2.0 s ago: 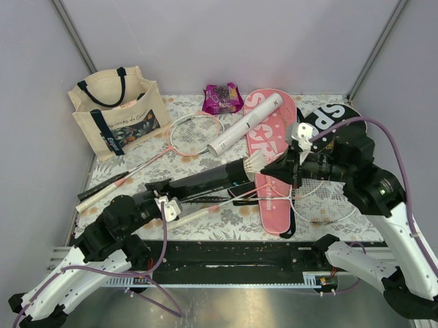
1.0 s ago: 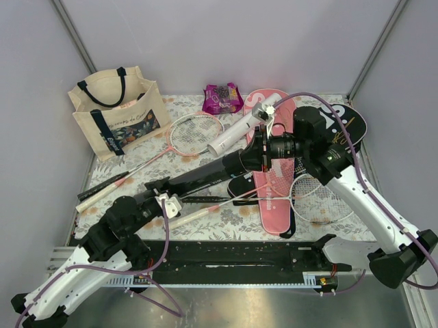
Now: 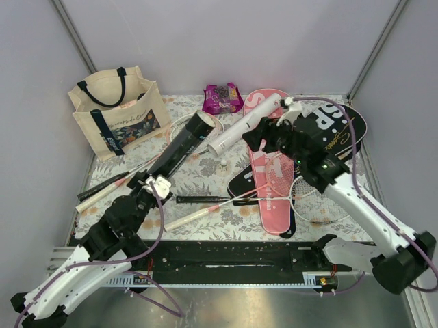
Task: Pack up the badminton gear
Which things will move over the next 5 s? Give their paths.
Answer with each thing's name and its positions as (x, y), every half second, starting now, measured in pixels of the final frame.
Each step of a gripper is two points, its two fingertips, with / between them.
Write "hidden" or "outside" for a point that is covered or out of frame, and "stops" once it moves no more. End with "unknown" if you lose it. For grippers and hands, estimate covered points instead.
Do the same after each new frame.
black shuttlecock tube: (175, 152) (166, 147) stops
white shuttlecock: (205, 120) (189, 112) (190, 112) (190, 112) (190, 111) (189, 111) (188, 110) (186, 109) (185, 109) (186, 109) (190, 109)
white shuttlecock: (224, 166) (224, 166) (220, 167) hidden (219, 168) (219, 168) (219, 168) hidden hidden (238, 166) (238, 166)
robot's left gripper: (148, 170)/(165, 181) (140, 169)/(159, 179) stops
robot's right gripper: (243, 135)/(258, 133) (227, 158)/(239, 157) (211, 163)/(221, 162) (192, 170)/(201, 167) (202, 165)/(215, 159) (209, 163)/(222, 157) (215, 159)/(220, 156) (231, 158)/(236, 155) (211, 178)/(225, 169) (220, 156)/(233, 150) (230, 156)/(242, 152)

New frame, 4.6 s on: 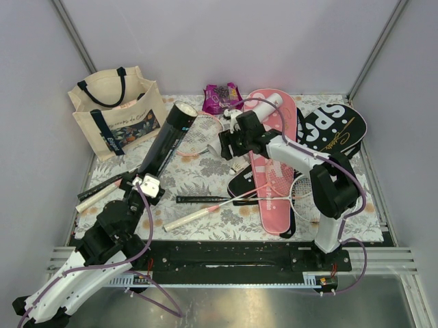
black shuttlecock tube: (165, 143) (168, 144) (171, 146) (185, 159) (193, 168) (192, 171) (190, 171) (186, 166) (170, 154) (131, 144) (112, 138)
white shuttlecock: (186, 109) (191, 109) (195, 112) (218, 126) (233, 139) hidden hidden hidden hidden hidden hidden
white shuttlecock: (238, 166) (237, 165) (240, 158) (249, 111) (242, 126) hidden hidden hidden (197, 116) (138, 87) (109, 79)
robot's left gripper: (139, 169)/(158, 178) (141, 169)/(160, 178) (143, 169)/(161, 178) (158, 171)/(174, 184) (169, 175)/(182, 190) (168, 176)/(181, 192) (167, 179)/(179, 194) (161, 177)/(175, 191) (148, 170)/(165, 180) (120, 157)/(143, 164) (110, 156)/(134, 165)
robot's right gripper: (223, 155)/(236, 149) (230, 159)/(241, 156) (235, 157)/(235, 157) (250, 110)/(250, 110) (244, 126)/(244, 126) (222, 147)/(222, 147) (214, 152)/(214, 150) (213, 144)/(220, 139) (234, 133)/(246, 129) (195, 159)/(206, 158) (138, 188)/(147, 176)

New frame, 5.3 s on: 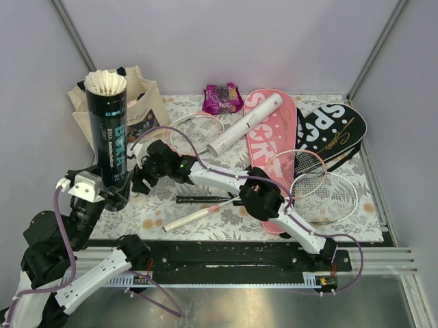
black shuttlecock tube: (109, 139) (109, 139) (109, 140) (109, 140) (112, 141) (133, 147) (124, 151) (120, 152) (131, 153) (161, 156) (189, 172)
white shuttlecock: (105, 83) (105, 83) (105, 83) (104, 83) (109, 84) (139, 92) (125, 94) (119, 94) (134, 97) (183, 115) (228, 145)
white shuttlecock: (138, 200) (138, 200) (147, 197) (180, 181) (202, 173) (209, 173) hidden hidden hidden (266, 109) (255, 125)
robot's left gripper: (109, 159)/(133, 168) (109, 160)/(132, 169) (109, 160)/(132, 169) (110, 160)/(133, 169) (110, 160)/(133, 169) (125, 163)/(147, 172) (118, 165)/(140, 173) (117, 165)/(139, 174) (121, 166)/(142, 174) (144, 171)/(162, 183) (168, 180)/(180, 196)
robot's right gripper: (133, 191)/(139, 177) (132, 199)/(134, 192) (143, 193)/(145, 189) (191, 159)/(194, 158) (209, 166)/(218, 168) (217, 163)/(230, 162) (201, 165)/(215, 162) (211, 167)/(216, 164) (223, 160)/(223, 160) (270, 107)/(270, 107) (258, 113)/(258, 113)

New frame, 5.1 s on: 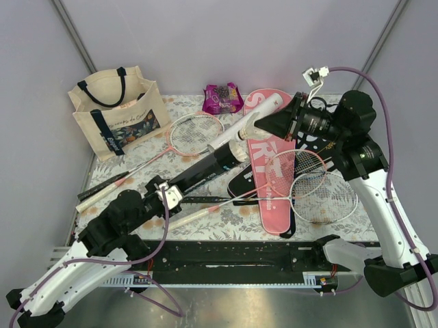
black shuttlecock tube: (195, 175) (199, 175) (202, 175) (203, 174) (203, 172) (196, 167) (187, 161) (178, 156) (179, 156) (179, 156) (184, 158)
white shuttlecock: (253, 128) (250, 140) (248, 151) hidden (244, 148) (235, 142) (221, 132) (208, 123) (209, 123) (210, 123) (217, 127)
robot's left gripper: (171, 181)/(182, 197) (177, 177)/(188, 194) (180, 178)/(190, 194) (178, 180)/(188, 196) (178, 178)/(189, 194) (175, 173)/(187, 189) (160, 167)/(176, 180) (157, 167)/(174, 179) (157, 167)/(174, 179) stops
robot's right gripper: (255, 122)/(255, 122) (249, 139)/(249, 139) (240, 147)/(240, 147) (234, 152)/(235, 152) (241, 145)/(250, 142) (256, 136)/(266, 137) (268, 154)/(280, 155) (267, 145)/(277, 143) (267, 147)/(275, 145) (272, 149)/(273, 149) (271, 137)/(271, 137)

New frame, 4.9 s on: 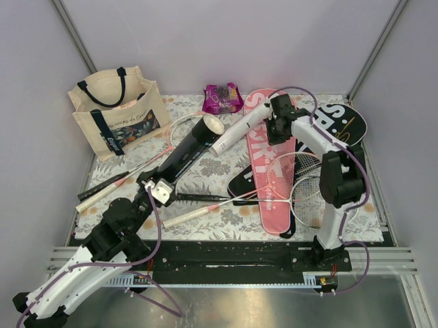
black shuttlecock tube: (181, 156) (192, 166) (202, 174) (207, 177) (207, 177) (205, 176) (199, 178) (197, 180) (195, 182) stops
white shuttlecock: (214, 124) (231, 139) (245, 153) (251, 161) hidden hidden hidden hidden hidden hidden hidden
clear plastic tube lid: (272, 144) (263, 138) (256, 145) (254, 161) (253, 161) (252, 160) (249, 165) (247, 169) (245, 172) stops
robot's left gripper: (160, 167)/(176, 180) (168, 171)/(182, 185) (176, 177)/(186, 193) (178, 176)/(187, 193) (179, 175)/(187, 192) (177, 174)/(186, 191) (176, 173)/(185, 190) (173, 172)/(183, 189) (172, 174)/(182, 190) stops
robot's right gripper: (271, 144)/(271, 144) (263, 127)/(263, 127) (256, 141)/(256, 141) (257, 162)/(257, 162) (254, 162)/(254, 162) (253, 164)/(253, 164) (249, 169)/(249, 169) (245, 174)/(245, 174) (242, 179)/(242, 179) (240, 178)/(240, 178) (240, 175)/(237, 173)

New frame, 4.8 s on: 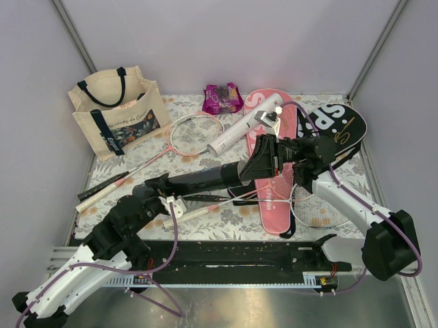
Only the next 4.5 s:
black shuttlecock tube: (192, 182) (195, 181) (198, 179) (200, 176) (201, 173) (203, 168) (211, 143) (213, 108) (238, 121) (251, 135)
clear plastic tube lid: (243, 173) (244, 171) (245, 168) (243, 161) (241, 155) (239, 149) (246, 121) (244, 79) (276, 92) (289, 107)
robot's left gripper: (170, 175)/(179, 191) (170, 174)/(180, 190) (170, 174)/(180, 190) (170, 176)/(179, 192) (167, 178)/(177, 194) (167, 177)/(178, 192) (177, 157)/(189, 171) (186, 123)/(198, 135) (216, 129)/(227, 141) (230, 134)/(244, 150)
robot's right gripper: (240, 178)/(238, 177) (241, 167)/(239, 165) (242, 161)/(242, 160) (239, 157)/(240, 156) (233, 152)/(235, 152) (235, 145)/(238, 146) (263, 135)/(275, 137) (272, 152)/(287, 154) (273, 156)/(290, 157) (271, 159)/(290, 160)

